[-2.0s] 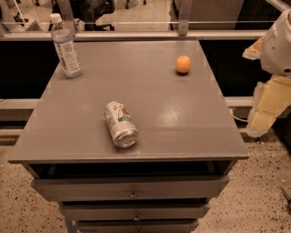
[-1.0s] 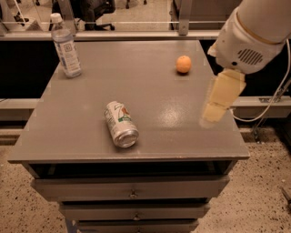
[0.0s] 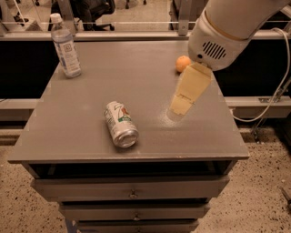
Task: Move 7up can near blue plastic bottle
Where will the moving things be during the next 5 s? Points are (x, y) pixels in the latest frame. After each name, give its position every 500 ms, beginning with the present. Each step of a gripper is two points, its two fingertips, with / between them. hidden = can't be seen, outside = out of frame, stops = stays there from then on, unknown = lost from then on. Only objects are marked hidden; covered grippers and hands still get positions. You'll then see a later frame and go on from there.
white 7up can: (121, 124) (121, 124) (121, 124) (121, 124) (119, 126) (116, 129) (120, 127) (127, 114) (133, 96) (130, 93) (122, 83)
robot gripper: (173, 117)/(191, 50) (145, 117)/(169, 55) (111, 120)/(149, 68) (92, 129)/(149, 89) (90, 135)/(143, 104) (96, 139)/(133, 115) (107, 136)/(131, 120) (114, 122)/(138, 107) (121, 104)/(142, 90) (118, 100)/(139, 86) (109, 89)/(128, 75)

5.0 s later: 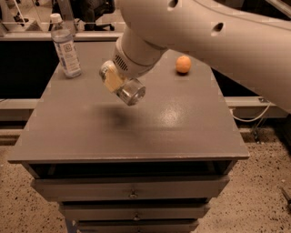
white 7up can: (122, 83) (105, 67) (88, 54) (81, 51) (79, 53) (78, 54) (78, 56) (79, 60) (80, 62) (82, 64) (83, 65)
robot gripper: (109, 89)/(128, 75) (93, 72)/(109, 58) (77, 57)/(91, 45) (71, 53)/(85, 42) (69, 55)/(82, 43) (68, 57)/(82, 44) (69, 60)/(81, 46) (70, 64)/(83, 49) (71, 66)/(84, 52) (73, 68)/(86, 53) (74, 69)/(87, 53)

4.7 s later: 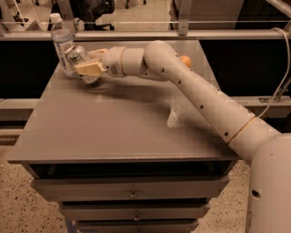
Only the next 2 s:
white 7up can: (83, 64) (83, 65) (70, 73) (57, 81) (57, 81)
robot gripper: (75, 68)/(87, 54) (74, 69)/(87, 53) (75, 76)/(94, 49) (78, 80)/(105, 43) (85, 75)/(115, 36)

